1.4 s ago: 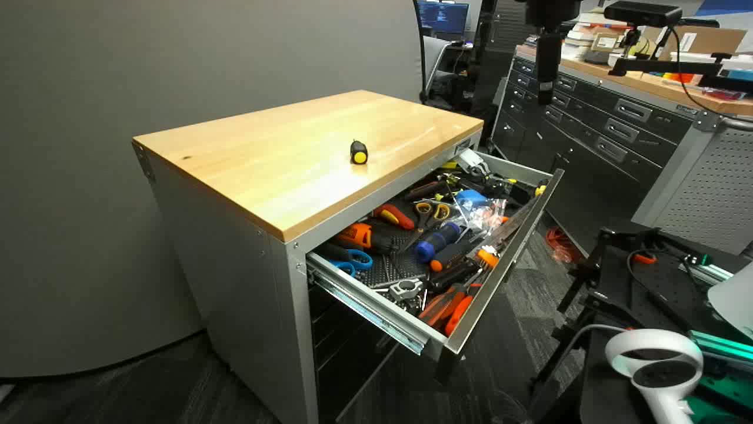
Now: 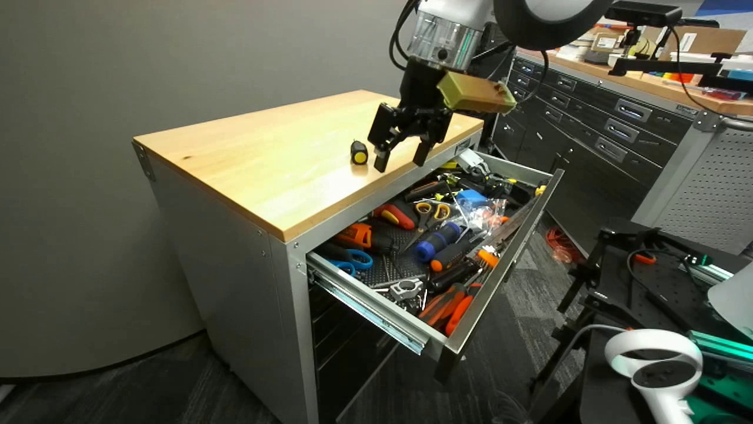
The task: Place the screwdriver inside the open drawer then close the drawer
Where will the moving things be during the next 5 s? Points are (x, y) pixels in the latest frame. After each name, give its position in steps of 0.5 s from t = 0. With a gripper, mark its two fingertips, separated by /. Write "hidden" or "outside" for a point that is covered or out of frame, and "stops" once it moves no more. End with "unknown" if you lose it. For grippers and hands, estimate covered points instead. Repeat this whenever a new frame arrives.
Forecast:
stubby black and yellow screwdriver: (359, 152) (359, 152) (359, 152) (364, 152) (403, 164) (462, 199) (452, 205) (442, 211) hidden hidden hidden
metal tool drawer with black front: (433, 244) (433, 244) (433, 244) (433, 244) (433, 244) (433, 244) (433, 244) (432, 244) (411, 240) (391, 236) (379, 233)
gripper: (416, 164)/(381, 170) (376, 143)/(336, 141) (371, 153)/(333, 156) (366, 156)/(350, 159) (404, 157)/(391, 162) (487, 175)/(475, 187) (558, 193)/(545, 215) (551, 225)/(544, 240) (500, 227)/(499, 228) (449, 207)/(447, 208) (426, 197)/(424, 198)

